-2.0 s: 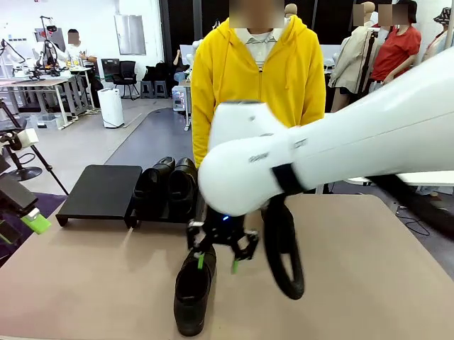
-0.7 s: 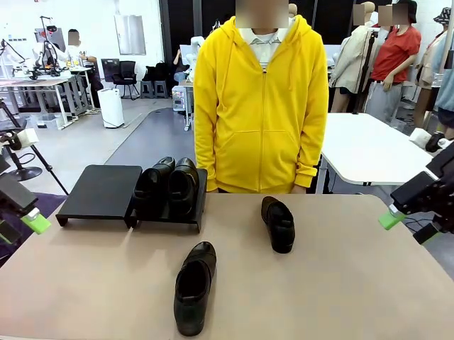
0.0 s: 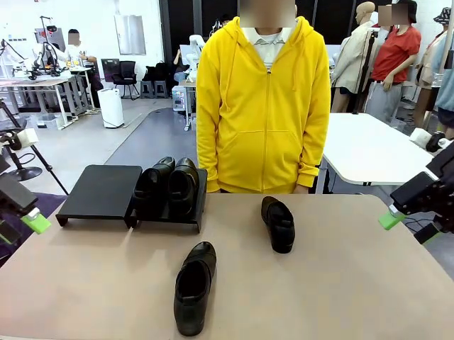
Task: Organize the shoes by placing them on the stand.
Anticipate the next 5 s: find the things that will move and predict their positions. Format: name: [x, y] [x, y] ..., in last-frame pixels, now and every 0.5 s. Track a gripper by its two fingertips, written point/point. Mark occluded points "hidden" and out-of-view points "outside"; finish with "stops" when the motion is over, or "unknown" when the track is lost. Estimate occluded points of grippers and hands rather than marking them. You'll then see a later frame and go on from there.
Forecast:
robot's left gripper: [47, 229]/[20, 238] [211, 240]/[170, 257] [249, 255]/[209, 266] [240, 255]/[199, 264] [227, 293]/[188, 288] [219, 282]/[182, 277] [229, 288]/[193, 282] [233, 291]/[197, 286] [224, 289]/[205, 287] [210, 285]/[208, 285] [210, 285]/[208, 285]

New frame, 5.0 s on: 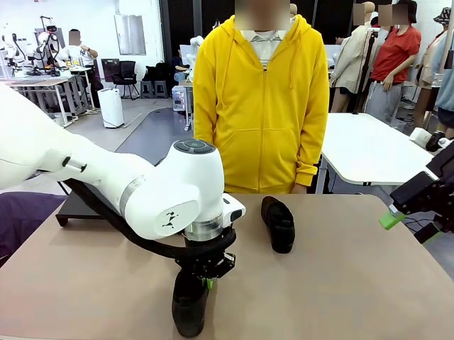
black leather shoe: [193, 289] [143, 270] [102, 264] [62, 258] [32, 237] [59, 183] [76, 166] [78, 171] [82, 180] [87, 186] [87, 186]
robot's left gripper: [210, 285]/[208, 285] [155, 264]/[153, 264] [36, 241]/[34, 241] [43, 247]/[40, 247] [43, 232]/[41, 232] [62, 175]/[60, 175] [82, 166]/[81, 165] [88, 171]/[87, 171] [88, 180]/[87, 180] [93, 180]/[83, 178] [93, 174]/[68, 171]

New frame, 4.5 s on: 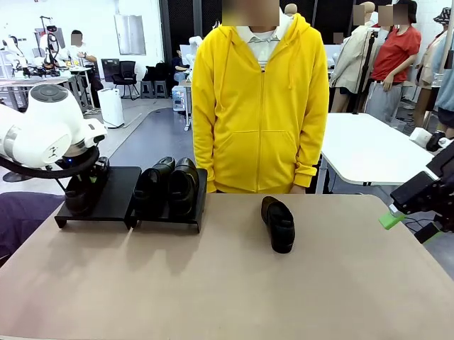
robot's left gripper: [93, 180]/[83, 178] [93, 174]/[68, 171] [95, 170]/[63, 173] [65, 222]/[31, 221] [61, 231]/[25, 230] stops
robot's right gripper: [417, 240]/[384, 225] [417, 240]/[384, 225] [417, 240]/[383, 225] [417, 240]/[384, 225] [417, 240]/[384, 225] [417, 240]/[384, 225] [346, 214]/[310, 209] [288, 204]/[258, 210] [285, 205]/[255, 210] [279, 210]/[251, 212] [273, 220]/[245, 220]

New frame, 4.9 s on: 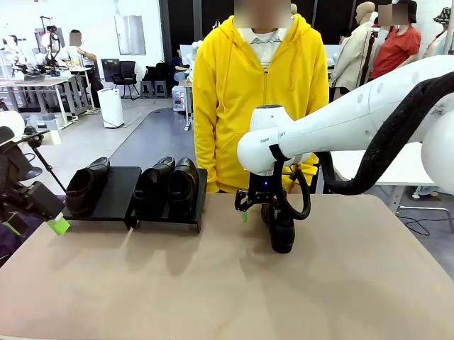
black leather shoe: [279, 224] [277, 224] [275, 224] [274, 225] [297, 216] [328, 228] [336, 239] [293, 251] [245, 266] [225, 272] [220, 274]
robot's right gripper: [273, 219]/[245, 220] [270, 223]/[248, 222] [265, 224]/[256, 224] [262, 224]/[261, 224] [284, 210]/[283, 210] [321, 225]/[320, 225] [327, 235]/[326, 235] [289, 242]/[287, 241] [226, 267]/[225, 267] [208, 269]/[207, 269] [207, 273]/[205, 273]

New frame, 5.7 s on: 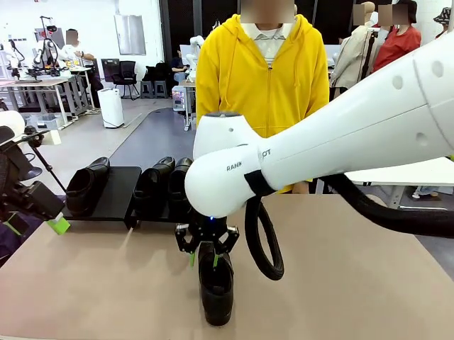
robot's left gripper: [63, 230]/[27, 229] [63, 230]/[27, 229] [63, 230]/[27, 229] [63, 230]/[27, 229] [63, 230]/[27, 229] [63, 230]/[27, 229] [130, 262]/[90, 262] [211, 263]/[173, 262] [207, 263]/[170, 260] [218, 278]/[181, 274] [215, 280]/[183, 275]
robot's right gripper: [212, 264]/[193, 263] [272, 229]/[233, 225] [392, 247]/[356, 235] [409, 238]/[375, 224] [408, 241]/[374, 228] stops

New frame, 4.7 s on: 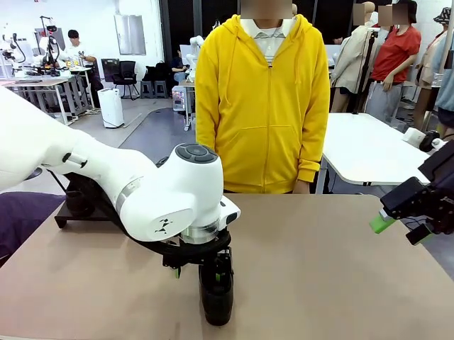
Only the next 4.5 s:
black leather shoe: [216, 280] [216, 280] [219, 268] [224, 248] [217, 229] [164, 217] [110, 205] [70, 192] [84, 175] [104, 167]
robot's left gripper: [217, 280]/[181, 275] [211, 279]/[186, 275] [203, 278]/[196, 277] [210, 263]/[208, 262] [198, 216]/[196, 216] [79, 192]/[78, 192] [44, 195]/[43, 196] [45, 191]/[44, 191] [65, 175]/[64, 175] [91, 161]/[90, 161]

